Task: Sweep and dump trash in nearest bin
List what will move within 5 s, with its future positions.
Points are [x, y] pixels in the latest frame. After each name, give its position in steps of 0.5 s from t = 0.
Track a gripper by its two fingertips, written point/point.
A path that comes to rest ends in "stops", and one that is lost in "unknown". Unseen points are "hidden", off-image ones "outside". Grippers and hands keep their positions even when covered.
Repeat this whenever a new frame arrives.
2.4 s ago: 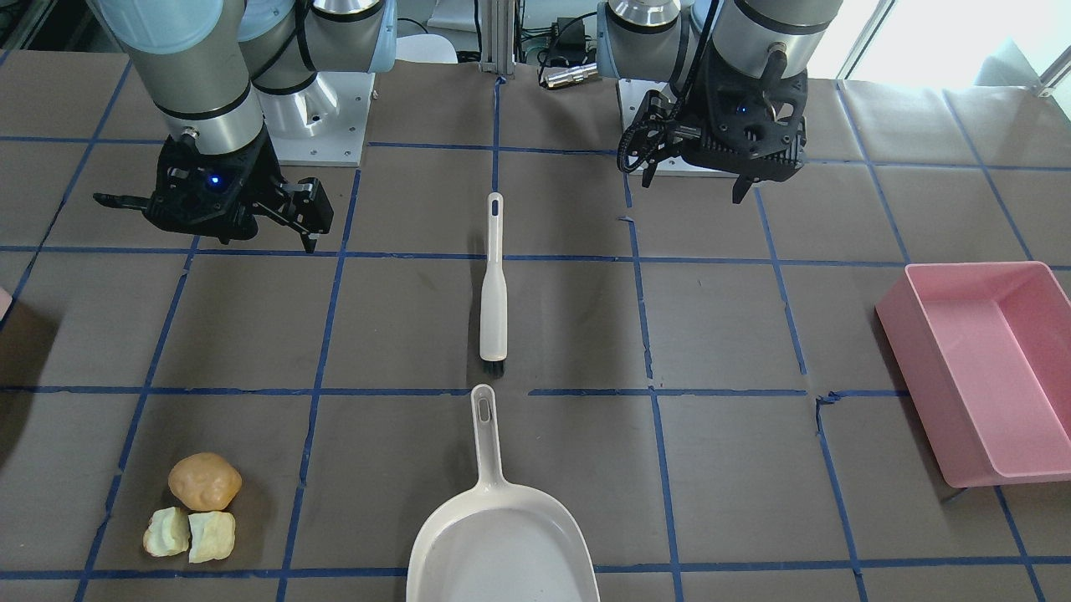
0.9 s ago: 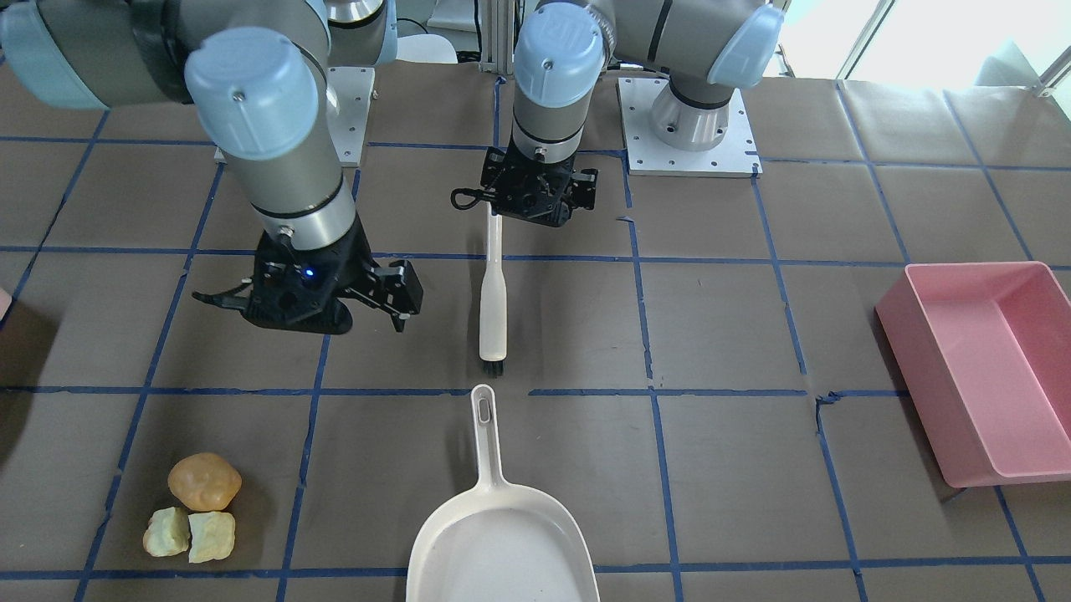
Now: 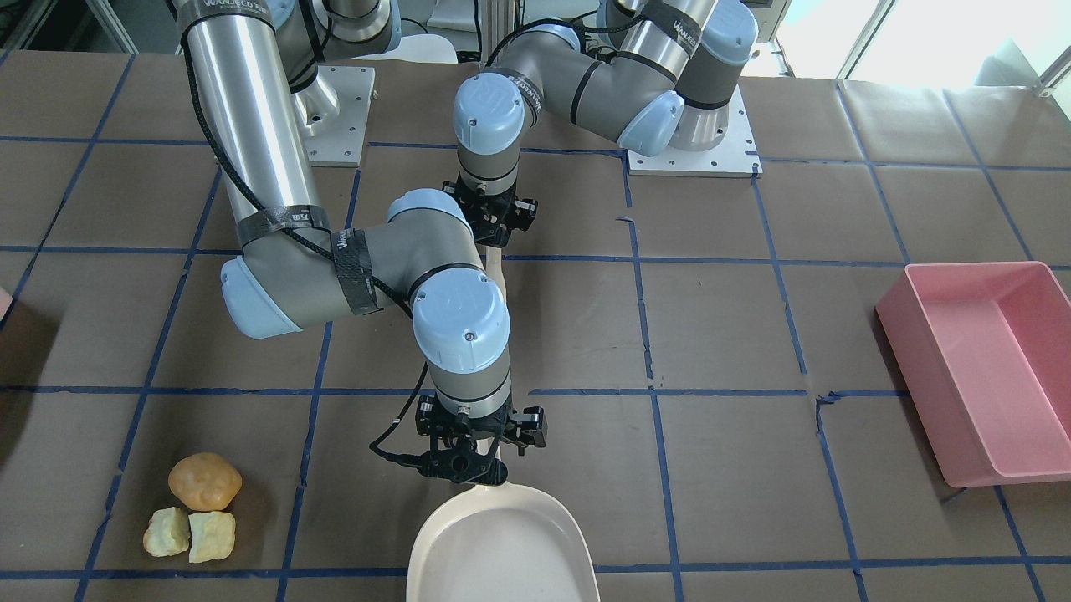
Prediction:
white hand brush: [494, 288] [494, 288] [479, 293] [469, 298] [466, 321] [464, 344] [459, 369] [409, 422] [358, 475] [324, 493] [301, 491]
white dustpan: [500, 528] [500, 528] [474, 529] [451, 529] [341, 485] [230, 441] [124, 400] [95, 404] [66, 408] [67, 420] [85, 437]
robot's left gripper: [506, 235]/[470, 227] [504, 233]/[470, 225] [493, 231]/[481, 229] [492, 228]/[480, 225] [502, 221]/[489, 219] [483, 248]/[468, 250] [407, 307]/[393, 313] [337, 373]/[322, 381] [300, 410]/[284, 418] [288, 403]/[272, 410] [282, 400]/[266, 404]
robot's right gripper: [519, 447]/[454, 439] [518, 440]/[476, 435] [511, 437]/[488, 435] [451, 423]/[427, 422] [343, 363]/[316, 366] [172, 297]/[142, 306] [12, 264]/outside outside outside outside [19, 368]/[0, 388]

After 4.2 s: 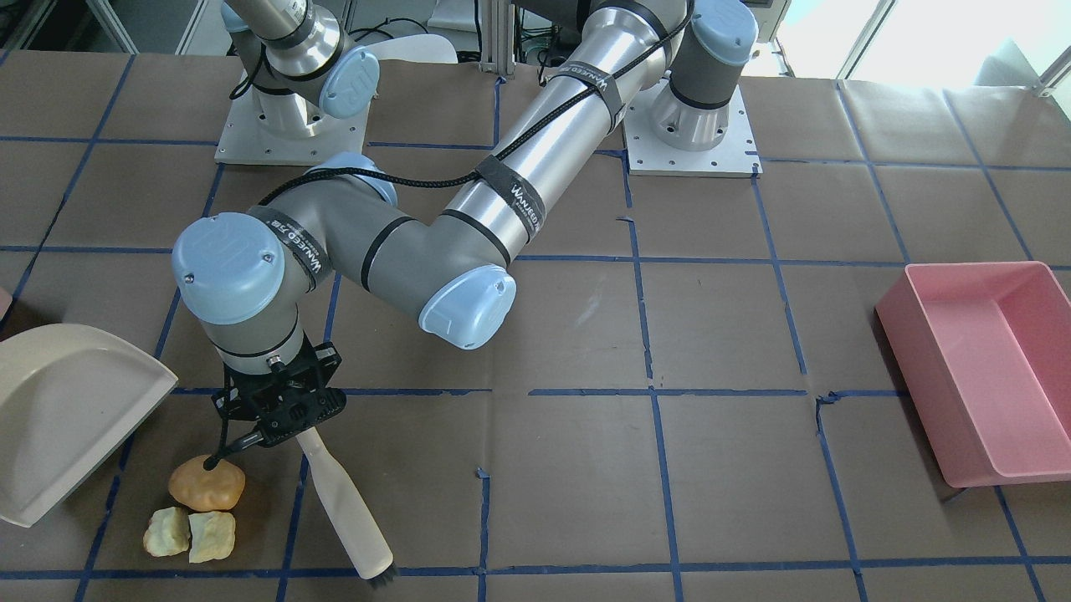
white hand brush: [338, 495] [315, 492] [292, 490] [270, 489] [250, 488] [234, 470] [207, 447] [184, 424] [186, 401] [242, 391] [313, 370]
white dustpan: [55, 410] [74, 426] [92, 443] [106, 455] [109, 456] [109, 456] [109, 456] [109, 456] [107, 458] [92, 470] hidden
round brown bun: [204, 482] [204, 482] [204, 482] [204, 482] [202, 480] [189, 471] [162, 438] [140, 412] [133, 408] [128, 422] hidden
pale bread chunk: [166, 532] [166, 532] [166, 532] [166, 532] [164, 532] [154, 530] [114, 519] [83, 506] [80, 495] [65, 506] hidden
pale bread chunk: [211, 537] [211, 537] [211, 537] [210, 537] [206, 535] [186, 526] [149, 503] [118, 479] [108, 453] [91, 461] hidden
robot's left gripper: [295, 409]/[280, 417] [285, 401]/[270, 406] [280, 399]/[264, 402] [278, 405]/[263, 407] [277, 405]/[262, 406] [290, 400]/[277, 397] [285, 388]/[275, 382] [274, 381]/[267, 372] [275, 374]/[270, 363] [302, 357]/[296, 347] [432, 285]/[421, 279]
robot's right gripper: outside [3, 358]/outside [28, 374]/[9, 394] [32, 379]/[13, 398] [33, 381]/[15, 401] [33, 381]/[14, 401] [32, 381]/[14, 401] [32, 382]/[14, 401] [33, 383]/[14, 403] [27, 387]/[8, 406] outside

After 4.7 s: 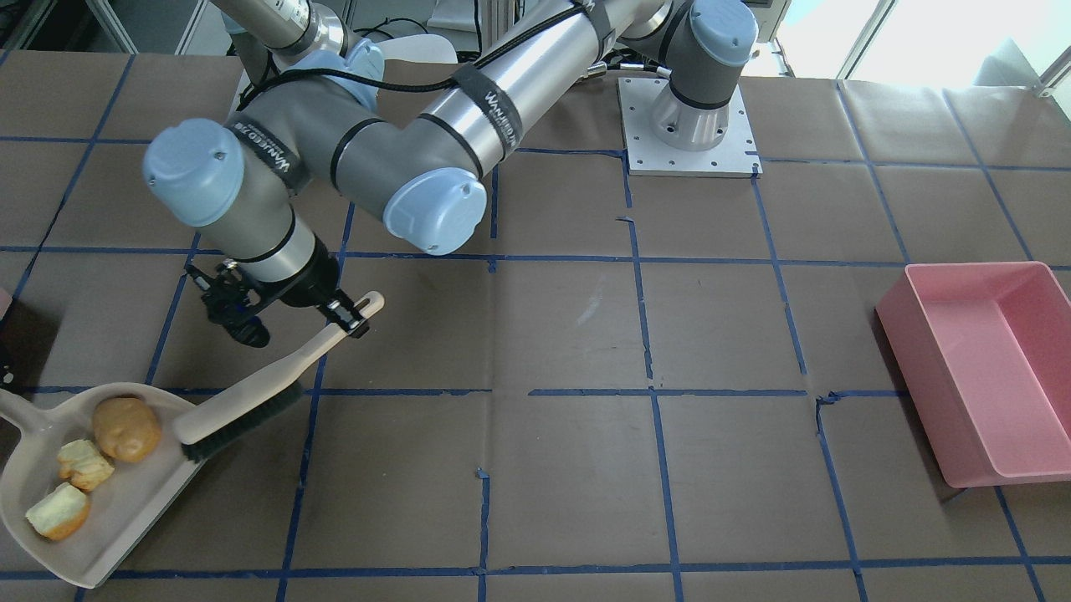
white hand brush: [268, 386] [354, 355] [440, 325] [499, 304] stops
robot's left gripper: [359, 334]/[350, 325] [493, 248]/[481, 244] [524, 227]/[511, 226] [511, 228]/[499, 228] [502, 236]/[490, 236] [502, 240]/[490, 239] [500, 241]/[487, 242] [508, 241]/[478, 241] [518, 243]/[462, 242] [551, 272]/[486, 264] [652, 285]/[576, 270]
robot's right gripper: [16, 393]/outside outside outside outside outside outside outside outside outside outside outside

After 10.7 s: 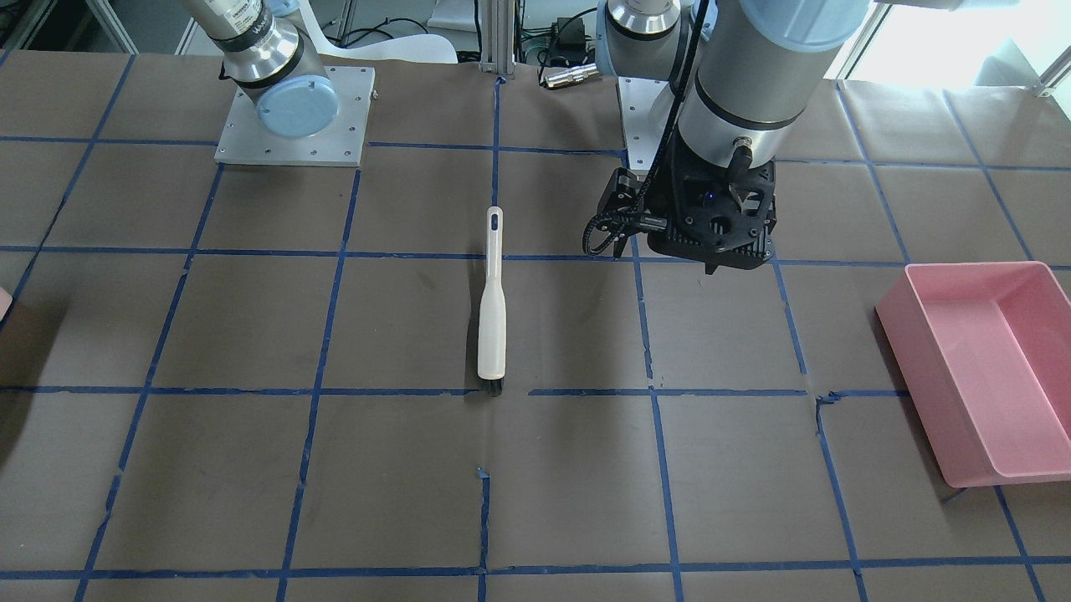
white dustpan: hidden hidden hidden [116, 384] [329, 515] [391, 517] [453, 518] [488, 517] [497, 513] stops
robot's right gripper: outside outside outside [157, 289]/[129, 292] [370, 411]/[343, 414] [478, 439]/[453, 441] [495, 422]/[472, 422] [496, 417]/[474, 418] [504, 417]/[481, 418] [520, 419]/[461, 423] [471, 440]/[397, 445]

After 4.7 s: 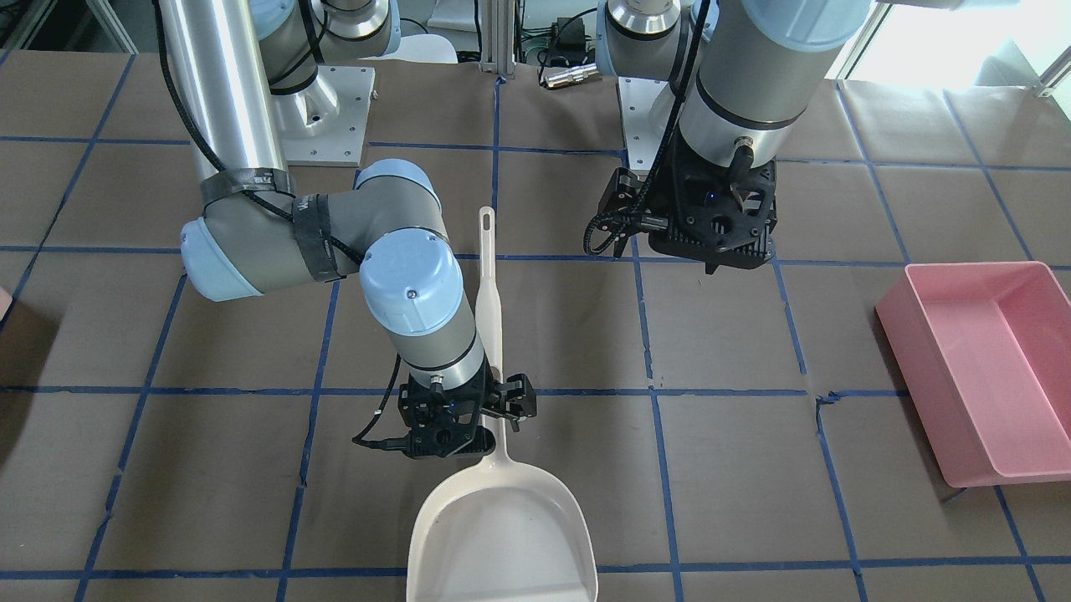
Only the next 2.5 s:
robot's right gripper: [512, 425]/[444, 430] [379, 449]/[299, 455] [103, 401]/[15, 407] outside [139, 280]/[47, 281] [274, 252]/[186, 253]

